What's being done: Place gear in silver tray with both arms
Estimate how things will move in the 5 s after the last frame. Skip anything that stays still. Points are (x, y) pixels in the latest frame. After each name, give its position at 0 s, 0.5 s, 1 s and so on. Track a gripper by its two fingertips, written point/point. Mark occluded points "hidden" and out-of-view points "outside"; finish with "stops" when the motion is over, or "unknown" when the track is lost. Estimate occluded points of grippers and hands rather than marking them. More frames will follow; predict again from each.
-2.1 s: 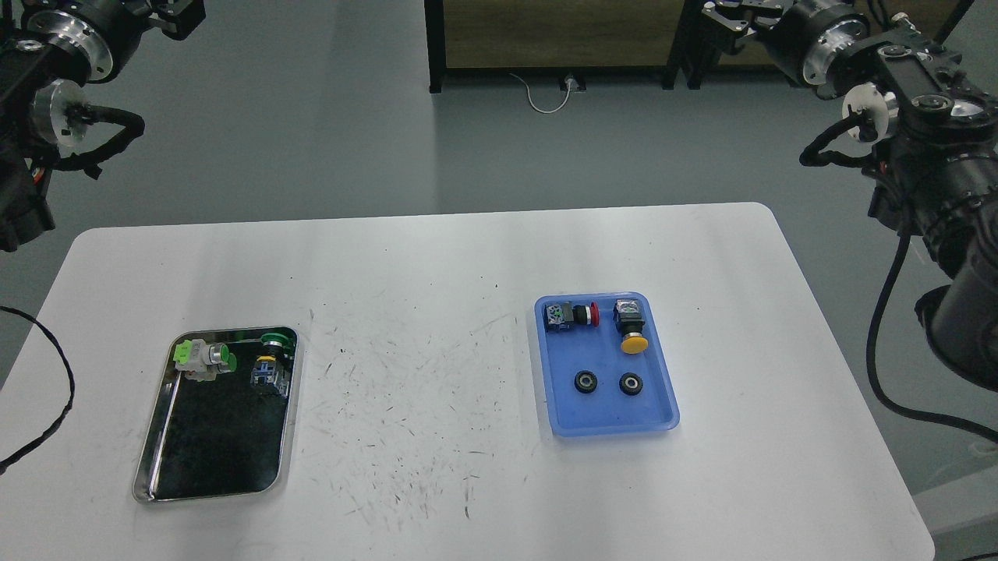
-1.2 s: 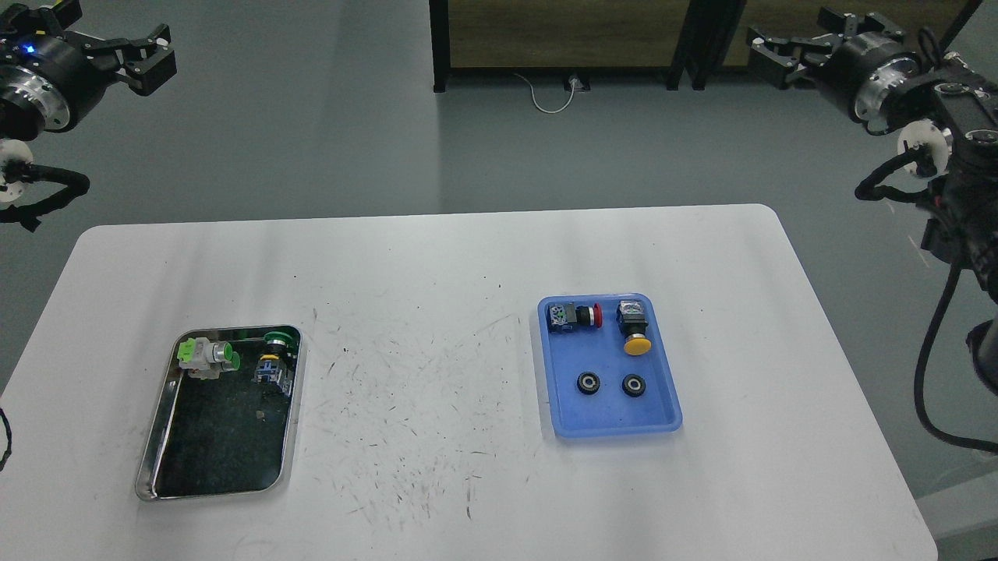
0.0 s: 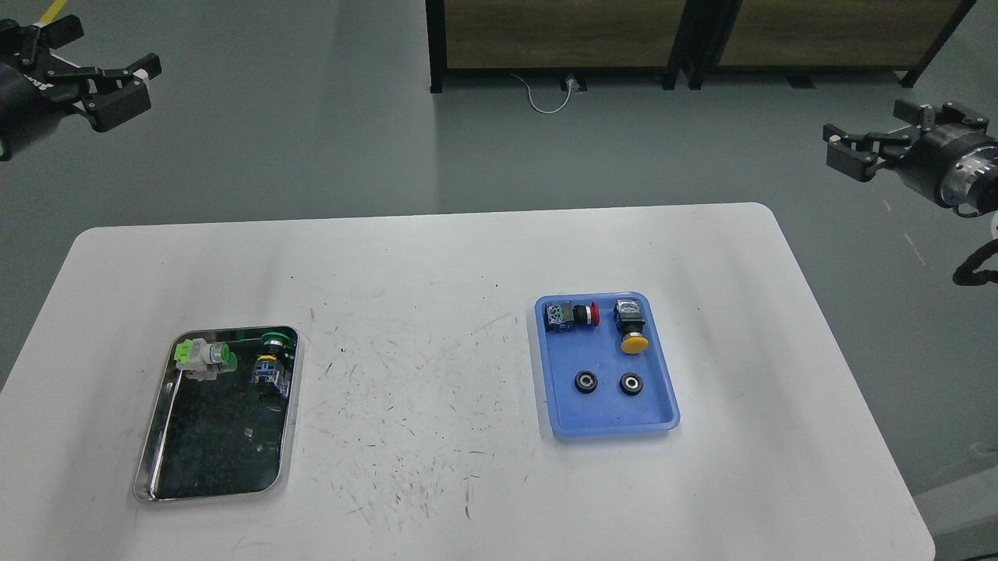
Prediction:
robot's left gripper: (115, 17)/(129, 89) (101, 82)/(111, 149) (75, 114)/(86, 178) (19, 99)/(39, 164) (33, 89)/(55, 154) (61, 121)/(79, 183) (69, 128)/(86, 190) (69, 134)/(85, 195) (67, 145)/(83, 206) stops
robot's right gripper: (885, 72)/(877, 135) (824, 112)/(828, 169) (716, 179)/(733, 227) (643, 250)/(666, 294) (636, 290)/(661, 334) (635, 296)/(665, 336) (620, 312)/(654, 348) (609, 332)/(643, 365) (612, 344)/(645, 375) (618, 346)/(649, 374) (623, 349)/(647, 371)

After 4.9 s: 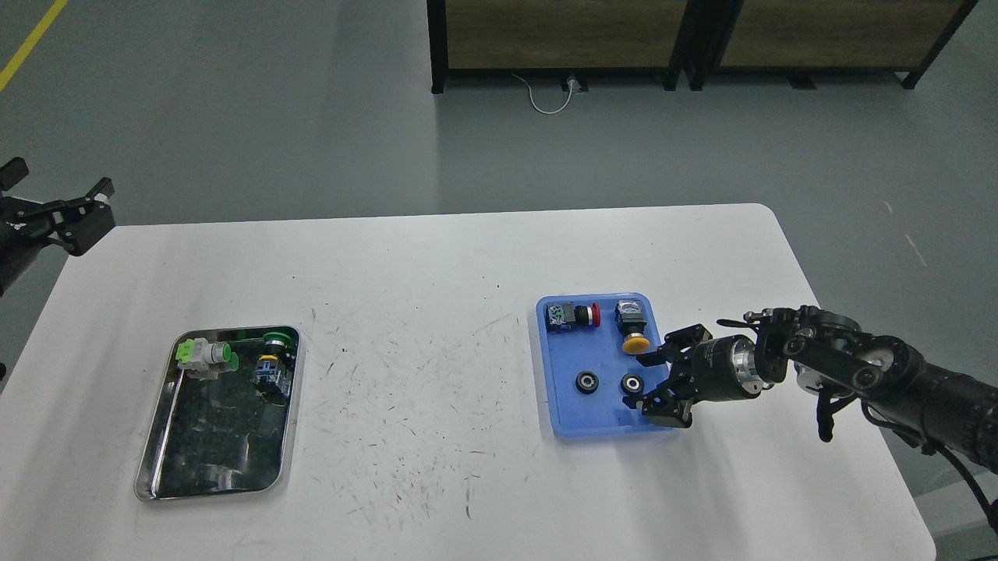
small black gear: (632, 383) (632, 383) (632, 383) (615, 382) (566, 378) (511, 379) (448, 410) stops
robot's left gripper: (64, 151)/(80, 211) (63, 152)/(78, 213) (62, 155)/(77, 216) (60, 158)/(76, 218) (66, 160)/(82, 219) (68, 158)/(83, 218) (75, 158)/(89, 217) (79, 158)/(94, 218) (94, 158)/(108, 217) (237, 188)/(234, 239) (408, 321)/(393, 361)
robot's right gripper: (622, 348)/(647, 371) (621, 353)/(640, 370) (624, 355)/(638, 367) (627, 348)/(638, 358) (588, 327)/(600, 339) (502, 350)/(514, 362) (435, 384)/(450, 394) (442, 375)/(464, 389) (452, 330)/(485, 359) (614, 195)/(629, 239) (684, 132)/(690, 184)

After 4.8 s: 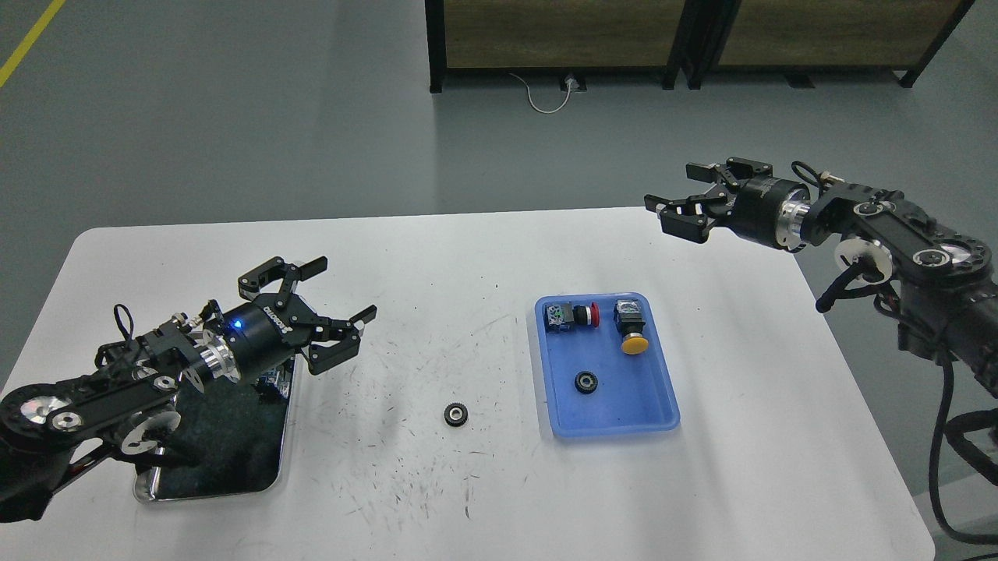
small black gear: (455, 413) (455, 413) (455, 413) (455, 413) (455, 413) (455, 413) (456, 413) (448, 404) (369, 351) (269, 375) (213, 420)
robot's left gripper: (366, 276)/(354, 318) (439, 364)/(418, 399) (474, 391)/(449, 424) (467, 390)/(443, 421) (468, 401)/(447, 426) (466, 400)/(448, 421) (463, 405)/(450, 420) (463, 408)/(454, 419) (378, 344)/(371, 356) (259, 337)/(252, 352) (219, 425)/(211, 442)
robot's right gripper: (679, 140)/(685, 190) (682, 130)/(688, 181) (683, 136)/(689, 187) (682, 139)/(689, 190) (681, 143)/(688, 194) (680, 145)/(688, 196) (681, 146)/(689, 196) (681, 149)/(689, 200) (679, 149)/(687, 200) (669, 149)/(677, 199) (654, 158)/(663, 207)

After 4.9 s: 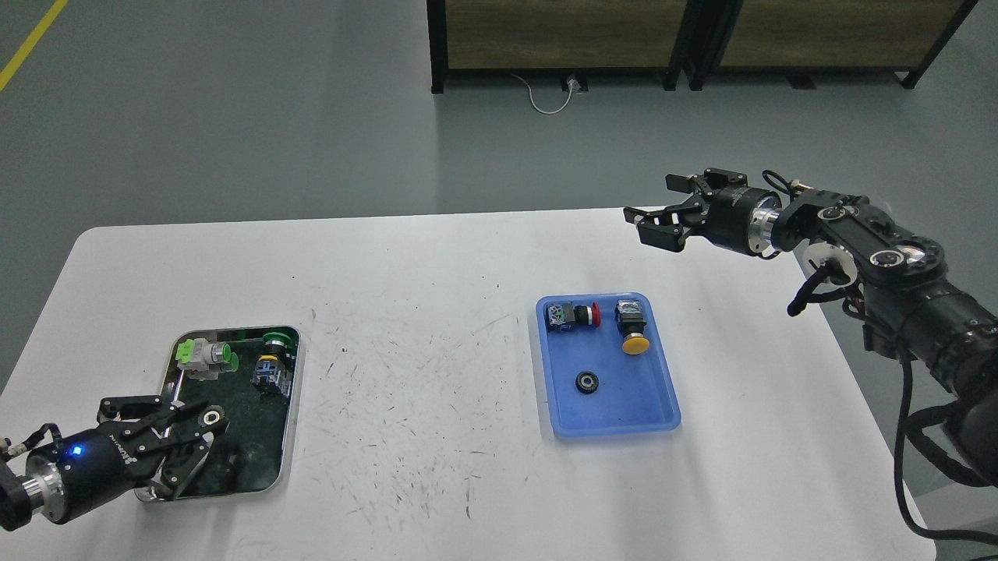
small black gear: (212, 418) (220, 430) (226, 440) stops
small black gear: (586, 382) (586, 382) (586, 382) (586, 382) (586, 382) (586, 382) (586, 382) (586, 382) (586, 382) (586, 382) (569, 371)
robot's left gripper: (221, 414)/(213, 431) (233, 429)/(224, 448) (231, 424)/(218, 455) (172, 356)/(161, 407) (98, 244)/(100, 301) (89, 213)/(94, 271) stops
robot's right gripper: (655, 155)/(664, 205) (636, 160)/(645, 210) (631, 161)/(641, 211) (607, 186)/(622, 235) (573, 279)/(603, 319) (559, 331)/(594, 361) (567, 353)/(602, 380) (565, 349)/(593, 372) (570, 348)/(592, 366) (574, 353)/(589, 365) (574, 341)/(584, 350)

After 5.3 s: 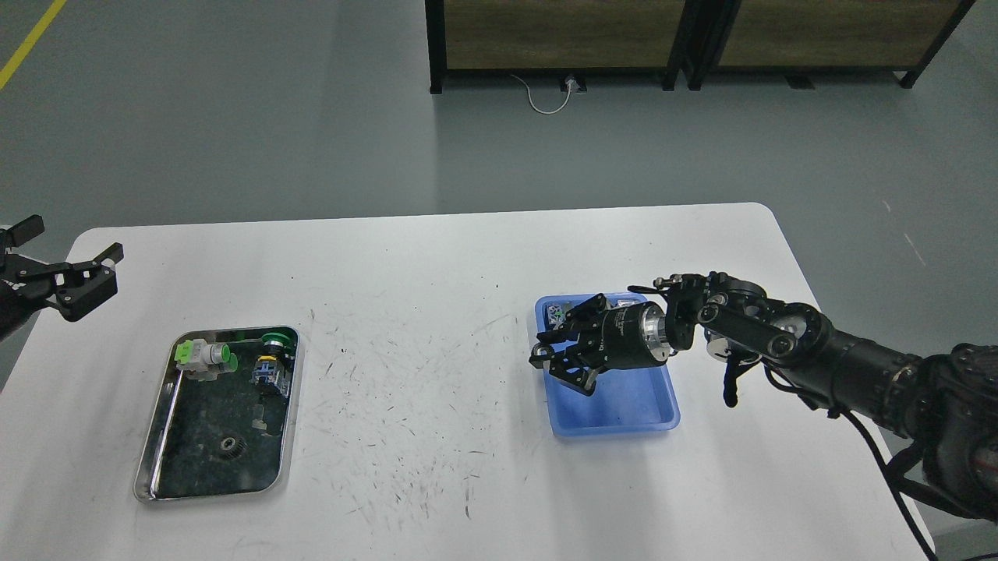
small black gear: (541, 352) (458, 410) stops
robot's left gripper: (84, 212)/(88, 271) (88, 213)/(90, 271) (90, 215)/(92, 273) (93, 218)/(95, 276) (260, 264)/(249, 312) (427, 377)/(405, 415) (453, 391)/(425, 424) (473, 391)/(448, 422) (466, 397)/(445, 423) (465, 401)/(450, 419) (464, 404)/(455, 415)
robot's right gripper: (523, 328)/(534, 338) (440, 385)/(454, 393) (430, 375)/(457, 391) (436, 348)/(468, 371) (562, 212)/(580, 247) (622, 173)/(637, 212) (625, 176)/(641, 215) stops

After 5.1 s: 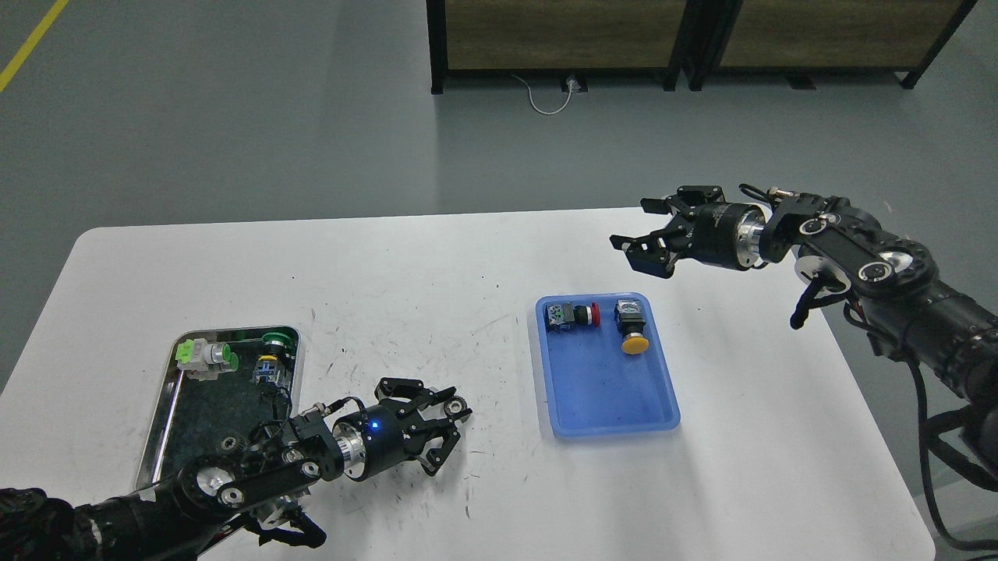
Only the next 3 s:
small black gear: (455, 407) (326, 334) (227, 389) (212, 402) (203, 413) stops
robot's left gripper: (464, 404)/(455, 415) (319, 325)/(312, 339) (233, 383)/(226, 399) (203, 392)/(193, 418) (191, 366)/(178, 419) (149, 182)/(154, 241) (168, 54)/(171, 120)
robot's right gripper: (629, 183)/(646, 222) (627, 182)/(643, 220) (618, 180)/(635, 218) (608, 184)/(625, 222) (611, 179)/(629, 223) (693, 95)/(693, 153) outside/(800, 66)

